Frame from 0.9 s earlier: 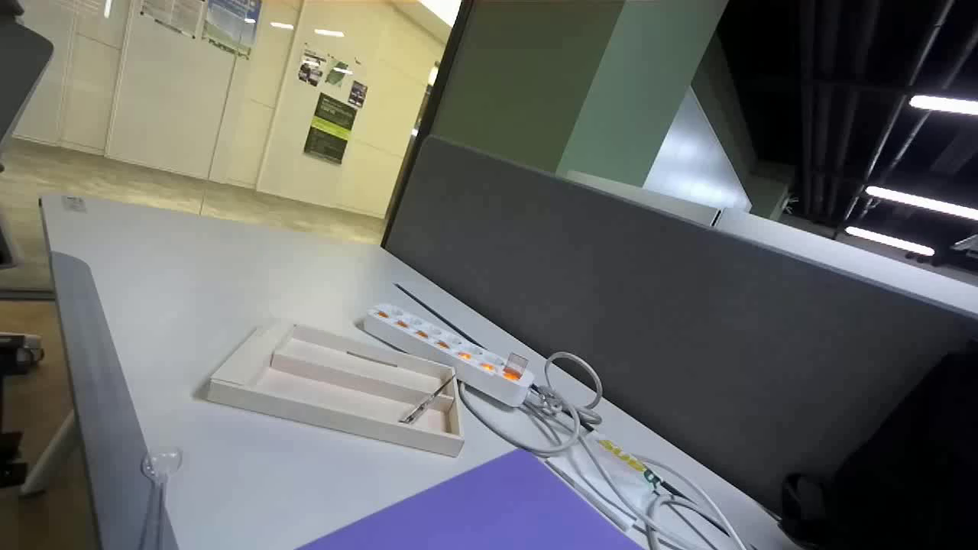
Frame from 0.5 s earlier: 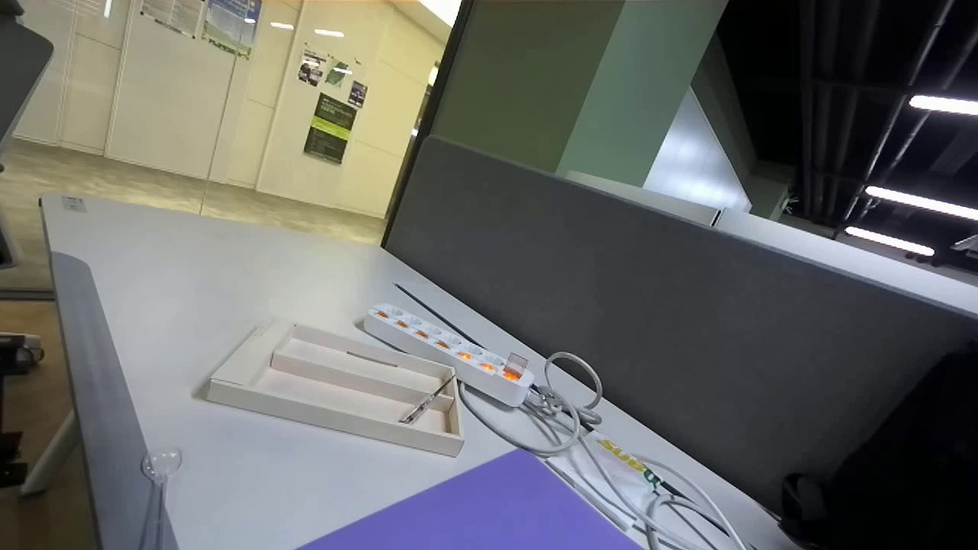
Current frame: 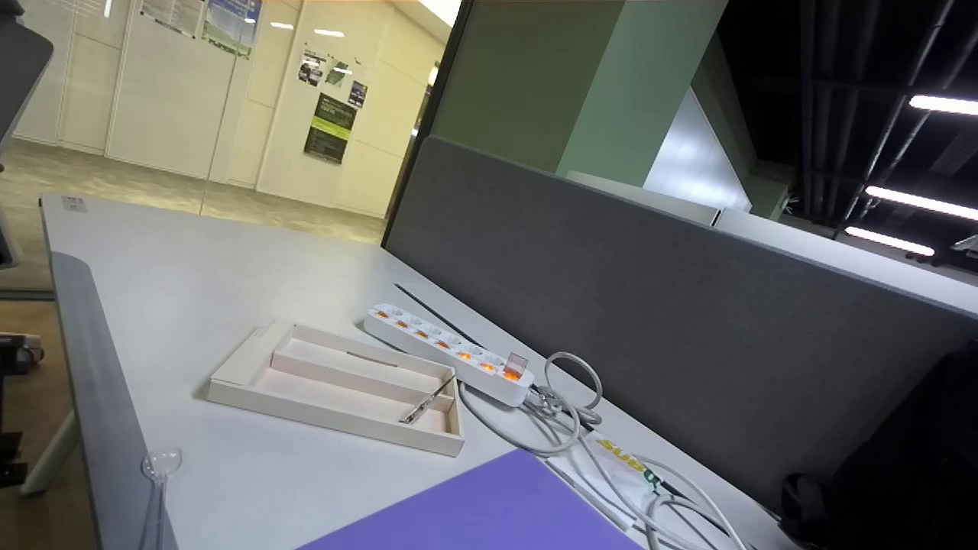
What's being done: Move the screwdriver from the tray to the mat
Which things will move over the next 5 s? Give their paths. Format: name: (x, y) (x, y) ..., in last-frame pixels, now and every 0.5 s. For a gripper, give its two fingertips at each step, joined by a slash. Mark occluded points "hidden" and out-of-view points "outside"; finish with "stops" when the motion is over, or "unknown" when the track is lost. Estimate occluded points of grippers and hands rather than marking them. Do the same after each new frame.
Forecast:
gripper: outside outside (433, 16)/(360, 25) (440, 135)/(372, 120) (456, 199)/(386, 175) (457, 235)/(391, 209) (462, 249)/(392, 222) (474, 316)/(401, 286) (474, 352)/(405, 333) (462, 374)/(393, 357) (452, 397)/(384, 379)

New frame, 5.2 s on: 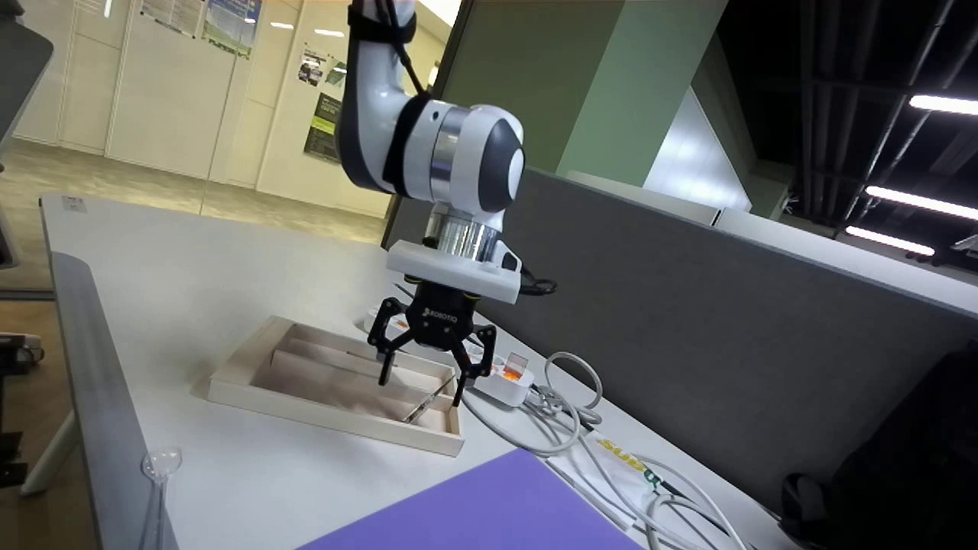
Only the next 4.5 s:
small clear screwdriver with red cap: (423, 405) (423, 405) (423, 405) (434, 403) (468, 412) (473, 461) (456, 497) (463, 493) (469, 495) (473, 503)
gripper: (453, 402)/(386, 383) (452, 412)/(390, 394) (432, 411)/(403, 402) (440, 415)/(428, 410) (490, 415)/(478, 408) (482, 474)/(470, 462) (456, 519)/(445, 504) (471, 507)/(462, 493) (472, 509)/(466, 494) (472, 518)/(464, 494)

